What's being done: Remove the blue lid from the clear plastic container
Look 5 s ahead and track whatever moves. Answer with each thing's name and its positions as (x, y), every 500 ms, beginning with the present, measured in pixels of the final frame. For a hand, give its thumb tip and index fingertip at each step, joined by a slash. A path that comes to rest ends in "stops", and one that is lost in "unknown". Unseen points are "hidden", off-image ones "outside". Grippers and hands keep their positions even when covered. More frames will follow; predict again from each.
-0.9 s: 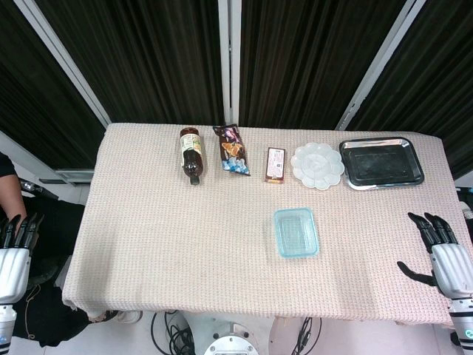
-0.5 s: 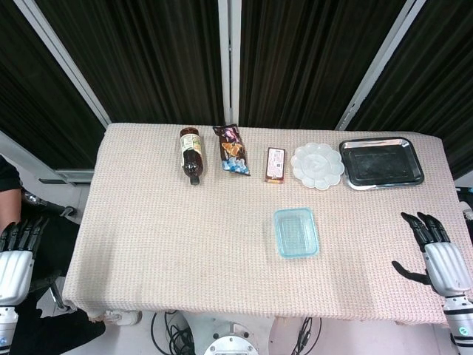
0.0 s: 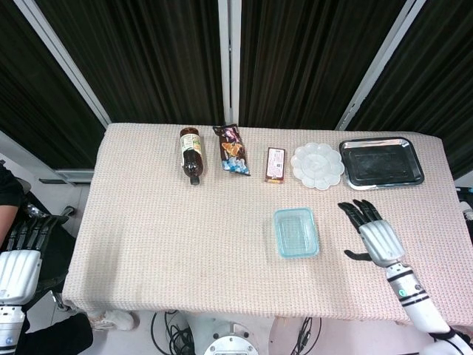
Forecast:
blue plastic lid: (296, 233) (273, 227) (256, 226) (256, 226) (256, 226) (256, 226) (256, 226) (256, 226) (257, 227) (259, 229) (259, 230)
clear plastic container: (295, 234) (273, 228) (256, 227) (256, 227) (256, 227) (256, 227) (256, 227) (256, 227) (257, 228) (259, 230) (259, 231)
left robot hand: (67, 275)/(58, 218) (66, 276)/(56, 219) (65, 276)/(55, 219) (131, 264)/(145, 216) (187, 253)/(217, 210) (226, 251)/(255, 209) (237, 248)/(261, 206) (237, 245)/(260, 204) (240, 245)/(259, 204) (242, 247)/(260, 206) (243, 249)/(261, 207)
right robot hand: (344, 251)/(338, 204) (287, 246)/(270, 203) (239, 243)/(219, 200) (310, 239)/(305, 190) (354, 240)/(360, 187) (356, 246)/(364, 193) (355, 251)/(361, 198) (352, 255)/(356, 204) (332, 262)/(331, 212) (298, 261)/(293, 214) (278, 256)/(272, 213)

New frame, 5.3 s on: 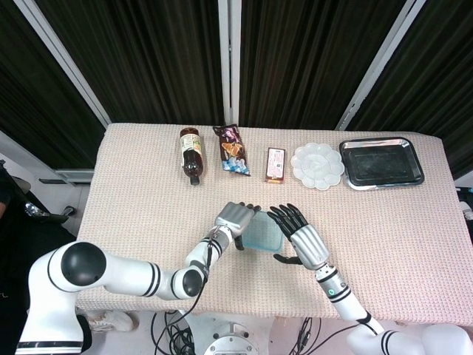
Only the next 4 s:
blue plastic lid: (259, 230) (259, 229) (260, 228) (260, 228) (259, 229) (259, 230) (257, 226) (277, 211) (303, 208)
left robot hand: (243, 249)/(260, 208) (243, 248)/(260, 207) (243, 248)/(260, 206) (244, 248)/(260, 207) (243, 250)/(260, 209) (242, 253)/(261, 211) (232, 249)/(253, 205) (202, 231)/(219, 187) (157, 214)/(161, 165)
right robot hand: (273, 255)/(267, 212) (275, 253)/(268, 212) (277, 250)/(268, 211) (277, 248)/(269, 214) (274, 247)/(271, 228) (273, 242)/(273, 235) (271, 237)/(275, 237) (288, 224)/(294, 226) (310, 221)/(311, 204)

